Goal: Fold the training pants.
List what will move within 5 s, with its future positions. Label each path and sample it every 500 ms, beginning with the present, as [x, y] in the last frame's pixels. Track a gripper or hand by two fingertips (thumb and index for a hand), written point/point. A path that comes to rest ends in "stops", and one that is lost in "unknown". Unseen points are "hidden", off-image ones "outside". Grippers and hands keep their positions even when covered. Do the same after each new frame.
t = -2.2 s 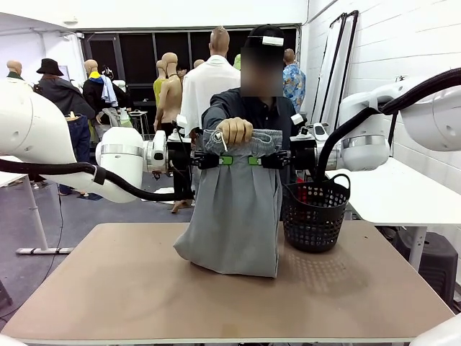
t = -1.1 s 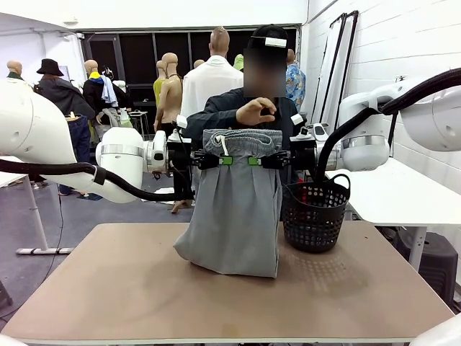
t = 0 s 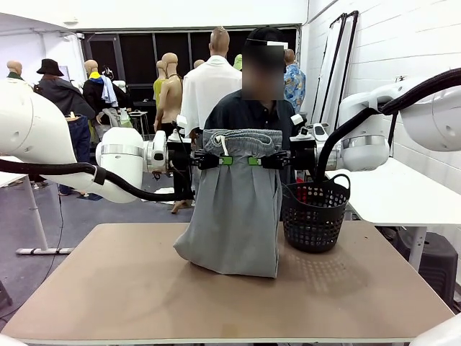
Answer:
gray training pants: [234, 207] [234, 207] [234, 207] [234, 207] [234, 207] [234, 207] [228, 206] [223, 207] [221, 193] [218, 178] [216, 170]
black perforated basket: [315, 215] [315, 215] [315, 215] [315, 215] [314, 213] [313, 211] [310, 189] [335, 163] [363, 166] [363, 168] [364, 169]
hand on the left: outside outside outside outside outside outside [298, 169]/[305, 177] outside [371, 151]/[379, 157] [373, 156]/[378, 163] [363, 168]/[367, 175]
hand on the right: outside outside outside outside outside [328, 177]/[335, 176] outside outside [346, 143]/[351, 146] [347, 145]/[351, 149] [347, 147]/[352, 151]
robot's left gripper: [232, 160]/[232, 160] [232, 160]/[232, 160] [232, 160]/[232, 160] [232, 160]/[232, 160] [232, 160]/[232, 160] [232, 160]/[232, 160] [224, 161]/[224, 161] [217, 165]/[217, 165] [218, 146]/[218, 146] [216, 129]/[216, 129] [214, 121]/[214, 121]
robot's right gripper: [248, 160]/[248, 161] [248, 160]/[248, 161] [248, 160]/[248, 161] [248, 160]/[248, 161] [248, 160]/[248, 161] [248, 160]/[248, 161] [241, 160]/[241, 161] [235, 162]/[235, 163] [229, 143]/[229, 144] [225, 126]/[225, 127] [223, 119]/[223, 121]

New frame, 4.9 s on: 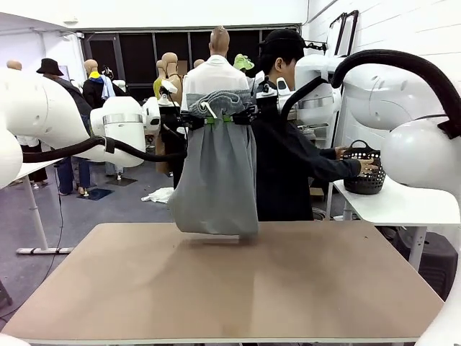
gray training pants: [216, 167] [216, 186] [218, 195] [222, 211] [223, 222] [223, 224] [219, 229] [216, 236] [215, 239] [215, 242] [213, 246]
hand on the left: [374, 160]/[378, 167] [319, 200]/[323, 205] outside outside outside outside outside outside outside outside outside
robot's left gripper: [215, 119]/[214, 119] [215, 140]/[215, 139] [215, 161]/[214, 160] [218, 184]/[218, 184] [216, 203]/[216, 203] [217, 205]/[217, 204] [215, 202]/[214, 202] [212, 211]/[211, 212] [212, 213]/[211, 214] [211, 216]/[210, 217] [206, 225]/[205, 226]
robot's right gripper: [224, 117]/[223, 118] [225, 140]/[224, 141] [232, 157]/[231, 157] [237, 180]/[237, 180] [237, 201]/[237, 201] [237, 201]/[237, 201] [232, 203]/[231, 203] [227, 213]/[227, 212] [227, 214]/[227, 213] [227, 217]/[226, 216] [222, 226]/[222, 224]

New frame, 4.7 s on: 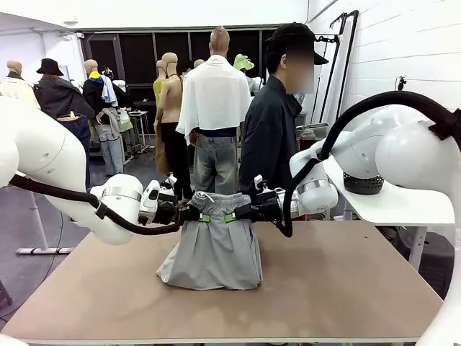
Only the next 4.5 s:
gray training pants: [214, 244] [213, 248] [212, 251] [212, 251] [212, 254] stops
robot's left gripper: [209, 220]/[208, 221] [205, 229]/[205, 230] [207, 231]/[207, 233] [208, 232]/[208, 233] [208, 237]/[207, 238] [209, 237]/[208, 238] [210, 234]/[209, 236] [210, 238]/[209, 239] [206, 236]/[204, 241] [198, 229]/[192, 243]
robot's right gripper: [225, 221]/[225, 220] [222, 229]/[222, 227] [225, 232]/[224, 230] [224, 232]/[224, 230] [224, 238]/[224, 236] [226, 238]/[225, 236] [226, 235]/[226, 234] [226, 238]/[225, 236] [234, 240]/[230, 232] [244, 237]/[236, 223]

